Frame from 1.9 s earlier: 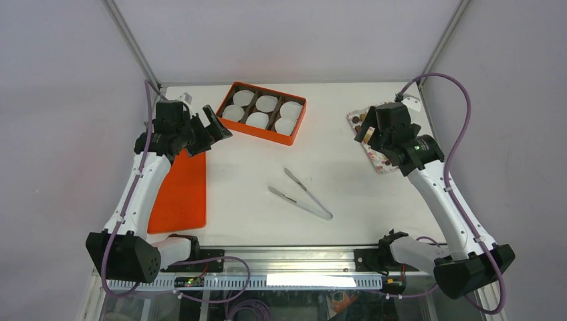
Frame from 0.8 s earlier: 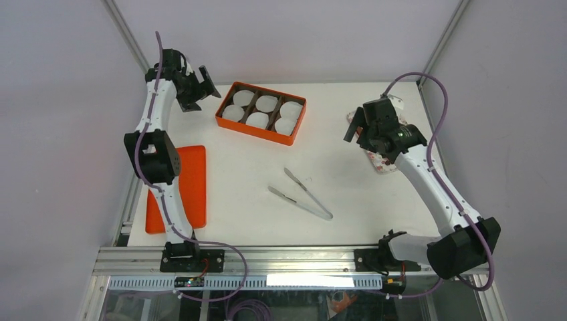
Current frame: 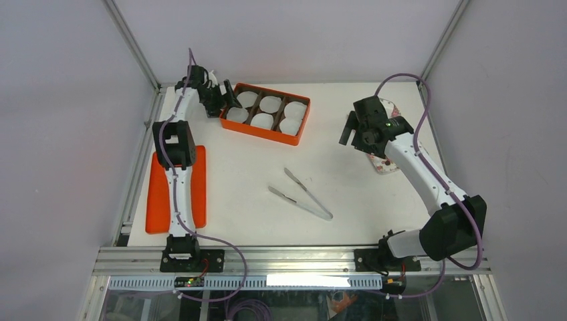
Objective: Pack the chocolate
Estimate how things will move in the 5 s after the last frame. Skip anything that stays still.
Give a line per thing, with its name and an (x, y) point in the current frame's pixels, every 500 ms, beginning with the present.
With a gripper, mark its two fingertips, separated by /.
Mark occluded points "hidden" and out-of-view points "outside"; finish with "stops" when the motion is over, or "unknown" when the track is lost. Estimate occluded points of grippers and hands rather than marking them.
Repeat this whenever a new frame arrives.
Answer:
orange box with white paper cups: (265, 114) (305, 122) stops
metal tongs: (302, 196) (302, 196) (302, 196) (302, 196) (302, 196) (309, 194) (331, 189) (345, 187) stops
robot's left gripper: (226, 116)/(243, 107) (264, 138)/(283, 133) (254, 133)/(274, 126) (241, 137)/(264, 131) (221, 151)/(246, 142) (218, 153)/(243, 144) (220, 152)/(245, 141) (223, 153)/(247, 143) (220, 152)/(245, 142) (215, 150)/(241, 140) (214, 151)/(239, 139)
robot's right gripper: (347, 143)/(373, 152) (351, 146)/(377, 155) (354, 145)/(381, 153) (354, 141)/(378, 148) (311, 195)/(329, 189) (313, 199)/(317, 197) (342, 195)/(342, 195) (351, 194)/(355, 194) (341, 180)/(366, 185) (335, 189)/(361, 193) (334, 191)/(357, 195)

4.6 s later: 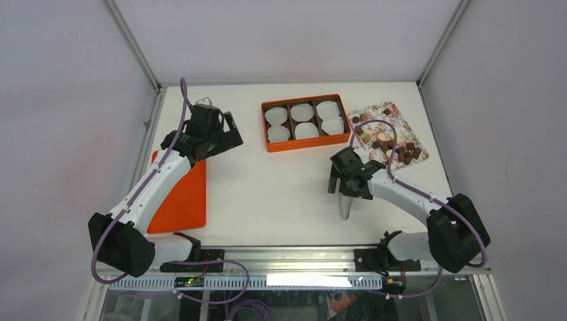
metal tongs: (347, 184) (346, 184) (345, 183) (344, 184) (360, 155) (373, 134) (376, 123) (375, 124) stops
robot's right gripper: (335, 190)/(361, 194) (334, 191)/(357, 195) (333, 190)/(353, 193) (341, 193)/(344, 194) (355, 158)/(358, 159) (370, 141)/(374, 142) (371, 131)/(378, 133) (370, 130)/(377, 132) (367, 132)/(374, 133) stops

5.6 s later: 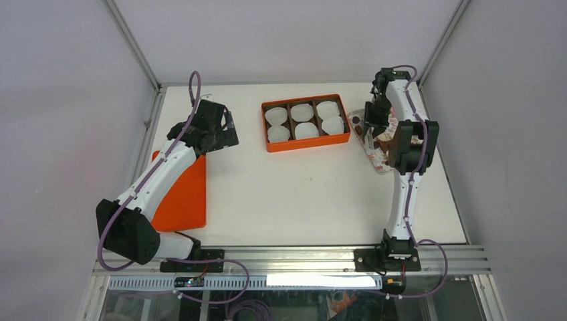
metal tongs: (369, 128) (372, 125) (345, 126) (317, 127) (289, 128) (285, 130) (283, 131) (284, 129) (323, 124) (370, 129) (377, 135)
robot's right gripper: (365, 137)/(372, 139) (367, 133)/(373, 135) (322, 124)/(329, 123) (290, 138)/(297, 137) (286, 135)/(293, 135) (282, 135)/(289, 135) (280, 135)/(287, 135) (280, 134)/(287, 135) (308, 122)/(315, 122) (371, 146)/(379, 149) (369, 142)/(377, 145)

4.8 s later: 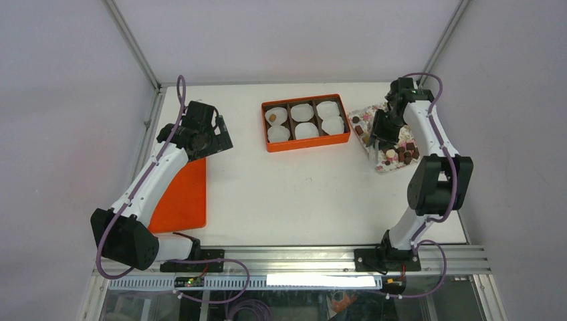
metal tongs: (377, 138) (377, 131) (378, 135) (377, 132) (377, 130) (377, 130) (378, 129) (366, 129) (322, 129) (296, 133) (290, 140)
robot's right gripper: (369, 146)/(377, 149) (368, 139)/(377, 142) (369, 144)/(378, 148) (370, 142)/(380, 144) (370, 139)/(379, 142) (372, 141)/(379, 143) (375, 136)/(382, 138) (375, 134)/(383, 136) (326, 125)/(334, 125) (288, 147)/(295, 146) (288, 149)/(295, 148)

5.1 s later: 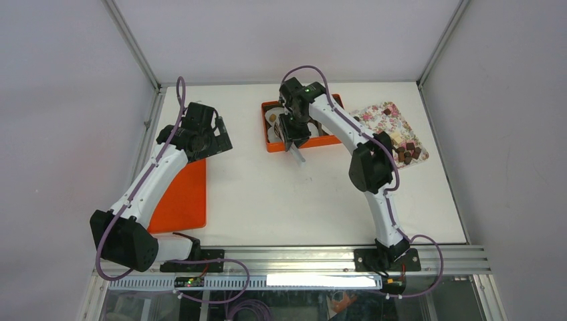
metal tongs: (290, 141) (290, 142) (290, 143) (290, 143) (294, 136) (322, 128) (362, 132) (371, 128) (367, 125) (364, 126) (362, 124)
robot's right gripper: (288, 150)/(295, 149) (288, 151)/(294, 150) (288, 151)/(294, 150) (288, 151)/(295, 150) (289, 150)/(296, 149) (334, 129)/(342, 129) (369, 147)/(377, 149) (365, 135)/(374, 137) (362, 131)/(371, 133) (360, 133)/(369, 135) (356, 132)/(365, 134)

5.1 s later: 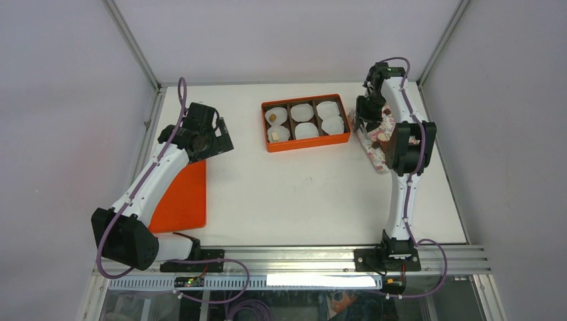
metal tongs: (361, 124) (362, 124) (365, 127) (364, 127) (370, 127) (371, 121) (340, 113) (313, 123) stops
dark round chocolate: (356, 120) hidden hidden hidden hidden hidden (336, 96) (306, 107) (306, 110) hidden hidden
robot's right gripper: (356, 132)/(365, 133) (358, 133)/(366, 134) (361, 136)/(369, 137) (361, 135)/(368, 136) (365, 137)/(372, 138) (367, 128)/(375, 130) (336, 120)/(344, 121) (310, 128)/(317, 128) (307, 131)/(315, 132) stops

